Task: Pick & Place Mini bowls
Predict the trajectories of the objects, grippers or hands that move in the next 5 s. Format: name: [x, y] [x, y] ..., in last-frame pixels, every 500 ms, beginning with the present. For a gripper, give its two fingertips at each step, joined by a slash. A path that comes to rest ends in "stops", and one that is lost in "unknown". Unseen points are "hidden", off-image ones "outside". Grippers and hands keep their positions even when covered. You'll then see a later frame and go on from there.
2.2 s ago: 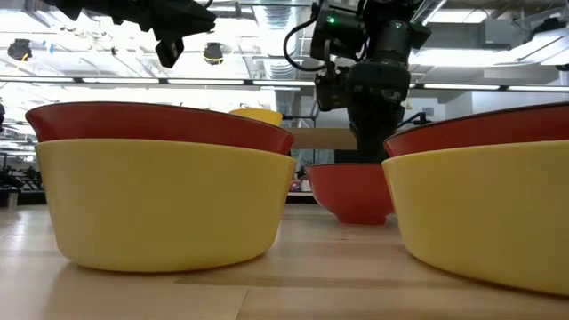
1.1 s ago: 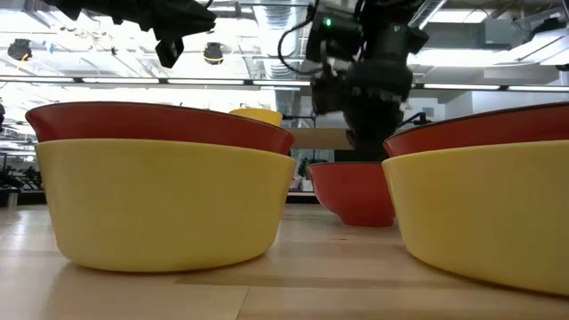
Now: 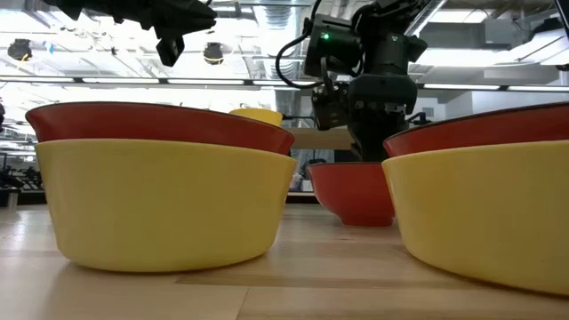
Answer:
red bowl: [364, 194] [364, 194] [365, 183] [359, 143] [351, 64] [349, 90] [349, 107] [350, 121] stops
robot's right gripper: [370, 195]/[369, 197] [368, 188]/[368, 190] [364, 183]/[364, 183] [360, 134]/[360, 134] [344, 73]/[344, 73] [353, 91]/[353, 91] [356, 110]/[356, 110] [362, 120]/[362, 120] [359, 119]/[361, 121] stops

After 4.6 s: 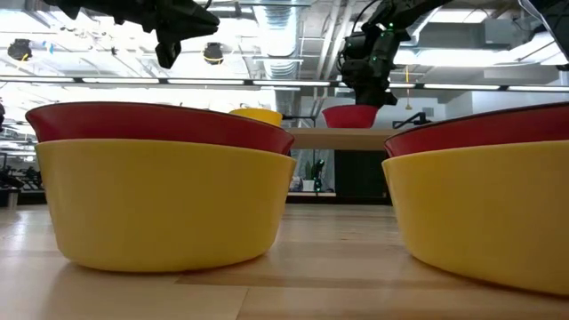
robot's left gripper: [219, 30]/[219, 24] [219, 31]/[219, 25] [219, 31]/[219, 25] [219, 30]/[219, 24] [216, 24]/[216, 18] [199, 6]/outside outside outside outside stops
robot's right gripper: [357, 118]/[362, 122] [357, 118]/[366, 124] [358, 110]/[366, 116] [360, 75]/[366, 81] [350, 9]/[353, 22] outside outside/[446, 9] [477, 46]/[475, 62] [468, 64]/[475, 85] [424, 78]/[432, 102] [473, 115]/[472, 135]

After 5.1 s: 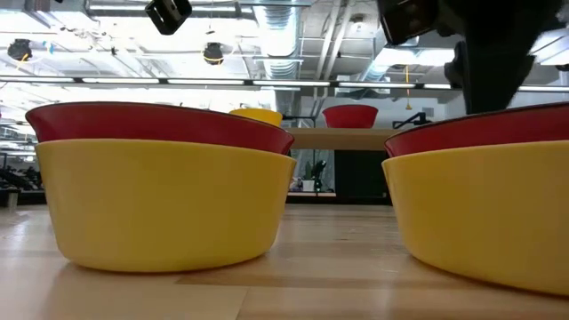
red bowl with floral interior: [532, 185] [532, 185] [532, 185] [532, 185] [532, 185] [532, 185] [532, 185] [534, 188] [537, 191] [520, 182] [490, 163]
yellow bowl: [533, 219] [533, 219] [533, 219] [533, 219] [533, 219] [533, 219] [533, 219] [539, 218] [547, 217] [533, 215] [505, 212]
robot's right gripper: [484, 118]/[481, 139] [511, 133]/[503, 152] [515, 138]/[508, 152] [525, 172]/[517, 181] [533, 174]/[524, 183] [554, 173]/[542, 182] [512, 156]/[505, 165] [510, 161]/[508, 163] [531, 157]/[531, 157] [484, 117]/[484, 117] [471, 103]/[471, 103]

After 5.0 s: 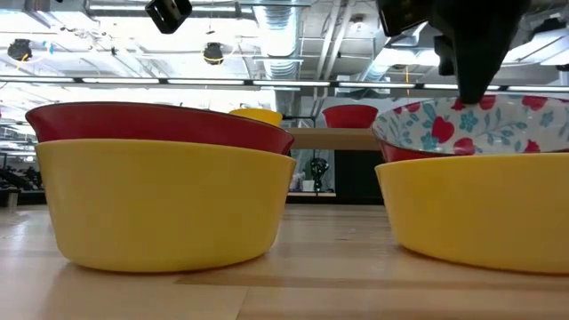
red bowl with floral interior: [490, 163] [470, 108] [405, 58] [358, 39] [355, 55] [352, 71] [349, 87] [349, 98] [350, 105] [350, 109] [350, 111]
robot's right gripper: [471, 103]/[471, 103] [453, 64]/[453, 64] [405, 27]/[405, 27] [368, 16]/[368, 16] [358, 39]/[358, 39] [363, 60]/[363, 60] [361, 67]/[361, 67] [355, 84]/[355, 84] [359, 88]/[359, 88] [359, 96]/[359, 96] [360, 98]/[360, 98]

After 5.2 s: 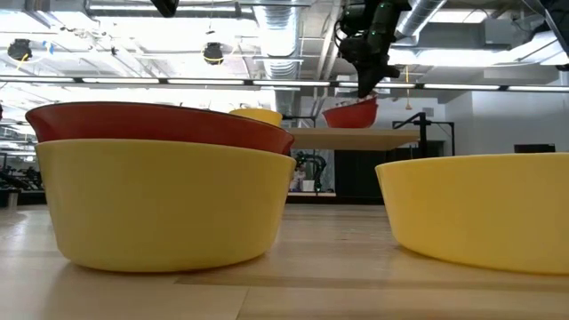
red bowl: [161, 173] [161, 173] [161, 173] [161, 173] [161, 173] [161, 173] [161, 173] [161, 173] [161, 173] [153, 173] [119, 173]
yellow bowl: [165, 205] [165, 205] [165, 205] [165, 205] [165, 205] [165, 205] [165, 205] [165, 205] [165, 205] [156, 205] [117, 205]
robot's left gripper: outside outside outside outside [191, 18]/[188, 12] [187, 87]/[185, 80] [166, 94]/[162, 85] [158, 110]/[148, 92] [161, 157]/[151, 137] [157, 186]/[148, 172] [159, 156]/[159, 155]
robot's right gripper: [360, 98]/[360, 98] [360, 98]/[364, 100] [354, 84]/[358, 87] [356, 17]/[359, 22] outside outside outside outside outside stops

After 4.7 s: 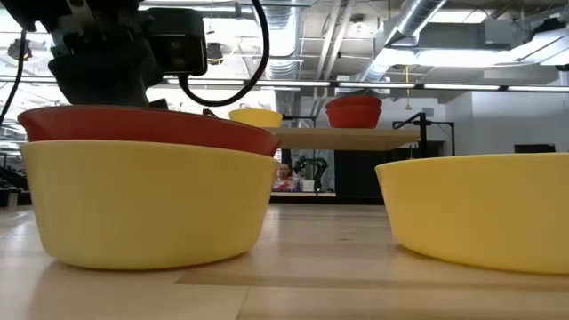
red bowl: [148, 173] [100, 172] [151, 70] [197, 27] [197, 12] [204, 5] [203, 0] [203, 0] [201, 3] [217, 2] [269, 15]
yellow bowl: [149, 204] [96, 205] stops
robot's left gripper: [158, 173]/[152, 162] [159, 155]/[158, 155] [188, 77]/[188, 75] [205, 49]/[205, 48] [207, 38]/[207, 37] [207, 35]/[207, 34] [206, 33]/[206, 31] [207, 31]/[207, 30] [210, 30]/[210, 29] [214, 36]/[214, 29] [217, 38]/[215, 24]

